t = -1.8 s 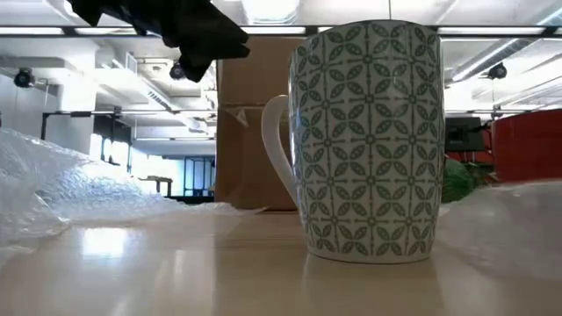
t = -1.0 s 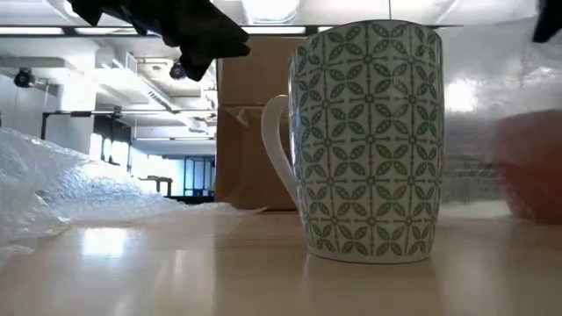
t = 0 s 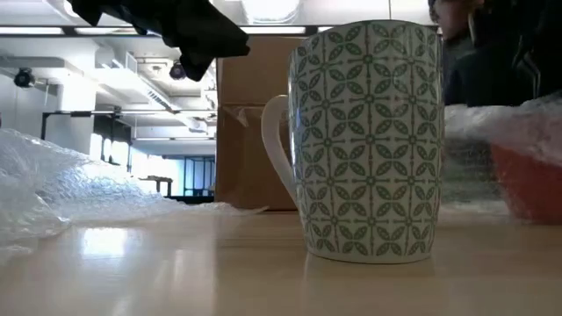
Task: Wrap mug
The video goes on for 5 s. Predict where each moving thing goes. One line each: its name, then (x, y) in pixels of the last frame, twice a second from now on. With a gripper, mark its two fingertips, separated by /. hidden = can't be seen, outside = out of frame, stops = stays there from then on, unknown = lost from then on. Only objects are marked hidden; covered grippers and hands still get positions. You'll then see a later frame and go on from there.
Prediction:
red mug: (539, 164) (539, 164) (514, 164) (469, 163) (450, 162) stops
bubble wrap sheet: (496, 156) (496, 153) (493, 153) (490, 153) (488, 153) (488, 151) (489, 148) stops
left gripper: (249, 51)/(249, 37) (249, 51)/(249, 36) (251, 48)/(249, 34) (291, 43)/(291, 28) (364, 68)/(367, 52) (400, 93)/(404, 81) (401, 94)/(406, 82) (402, 94)/(407, 83) (400, 92)/(405, 80) (394, 85)/(400, 72) (389, 78)/(395, 63)
right gripper: (525, 109)/(539, 105) (522, 118)/(537, 116) (504, 114)/(520, 116) (463, 112)/(478, 111) (442, 111)/(456, 109) (439, 107)/(453, 105) (433, 97)/(448, 94) (428, 88)/(444, 84) (425, 85)/(441, 80) (426, 92)/(442, 87) (427, 98)/(442, 94)

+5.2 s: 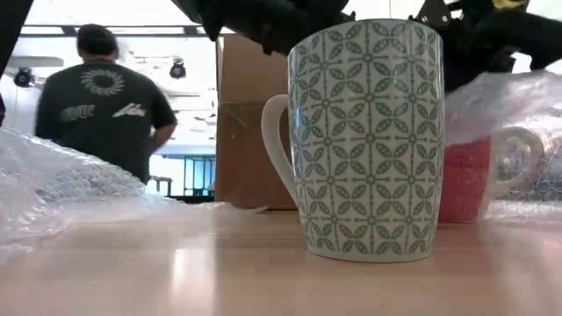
red mug: (451, 163) (453, 163) (455, 163) (458, 163) (466, 162) (482, 159) (477, 159) (466, 159) (457, 160) stops
left gripper: (386, 75)/(393, 60) (390, 85)/(401, 66) (394, 109)/(407, 90) (396, 114)/(406, 98) (395, 116)/(404, 102) (389, 122)/(398, 108) (392, 115)/(400, 102) (396, 106)/(404, 93) (400, 100)/(407, 87) (400, 105)/(407, 93) (400, 105)/(407, 93)
right gripper: (428, 101)/(443, 97) (435, 105)/(451, 101) (440, 107)/(457, 103) (432, 92)/(449, 89) (429, 90)/(447, 86) (439, 113)/(456, 108) (440, 115)/(457, 110) (438, 112)/(456, 107) (436, 107)/(454, 103) (429, 90)/(448, 89) (424, 77)/(443, 75)

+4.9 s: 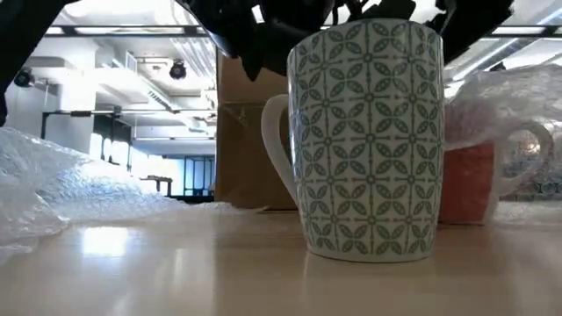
red mug: (454, 162) (458, 162) (461, 162) (466, 163) (468, 163) (470, 163) (472, 163) (478, 163) (485, 162) stops
right gripper: (421, 68)/(441, 67) (434, 111)/(451, 107) (427, 95)/(444, 93) (476, 102)/(497, 104) (441, 91)/(459, 91) (446, 95)/(466, 96) (456, 94)/(477, 94) (453, 91)/(474, 90) (469, 109)/(491, 109) (459, 110)/(480, 110) (450, 110)/(469, 110)

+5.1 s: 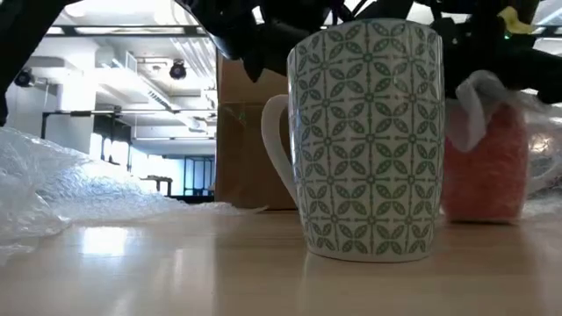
left gripper: (401, 107)/(408, 95) (401, 107)/(408, 95) (401, 107)/(408, 95) (401, 107)/(408, 95) (401, 107)/(408, 95) (401, 107)/(408, 95) (401, 107)/(408, 95) (401, 107)/(408, 95) (401, 107)/(408, 95) (401, 107)/(408, 95) (407, 68)/(421, 49)
right gripper: (448, 111)/(467, 111) (444, 103)/(463, 104) (444, 106)/(463, 106) (445, 96)/(461, 98) (449, 96)/(462, 100) (430, 103)/(448, 101) (434, 105)/(453, 104) (450, 101)/(467, 103) (451, 99)/(473, 102) (451, 97)/(479, 101) (455, 95)/(471, 93)

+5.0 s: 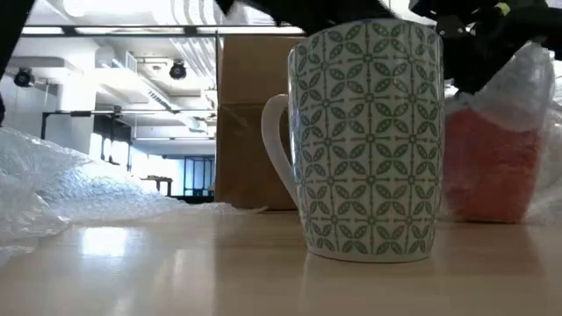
red mug: (492, 162) (491, 163) (495, 164) (497, 164) (502, 164) (505, 163) (509, 163) (514, 162) stops
bubble wrap sheet: (497, 142) (497, 146) (498, 147) (499, 147) (501, 148) (503, 148) (505, 148) (508, 148) (508, 148) (508, 148) (505, 144)
left gripper: (407, 68)/(421, 49) (378, 123)/(413, 95) (420, 116)/(449, 97) (446, 112)/(471, 98) (448, 111)/(475, 97) (450, 111)/(477, 96) (450, 113)/(477, 97) (449, 116)/(477, 97) (449, 117)/(477, 97) (449, 116)/(478, 97) (447, 105)/(472, 85)
right gripper: (455, 95)/(471, 93) (455, 93)/(469, 95) (466, 92)/(480, 95) (470, 78)/(483, 84) (474, 84)/(489, 88) (464, 84)/(480, 84) (457, 82)/(474, 80) (476, 95)/(493, 92) (491, 84)/(507, 81) (495, 89)/(516, 91) (492, 90)/(514, 93)

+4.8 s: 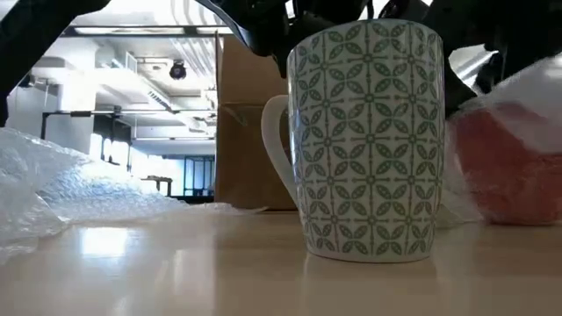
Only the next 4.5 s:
red mug: (513, 162) (509, 154) (516, 149) (522, 154) (527, 158) (532, 162) stops
bubble wrap sheet: (508, 148) (501, 139) (509, 130) (511, 138) (512, 145) (514, 153) stops
left gripper: (449, 116)/(478, 97) (443, 88)/(464, 68) (455, 100)/(479, 87) (468, 100)/(487, 88) (481, 101)/(495, 89) (493, 101)/(503, 90) stops
right gripper: (485, 93)/(506, 97) (504, 86)/(525, 88) (474, 86)/(504, 86) (482, 84)/(506, 81) (489, 82)/(508, 75) (497, 80)/(509, 70) (501, 91)/(520, 88) (504, 97)/(525, 93) (495, 97)/(518, 95) (507, 60)/(539, 57)

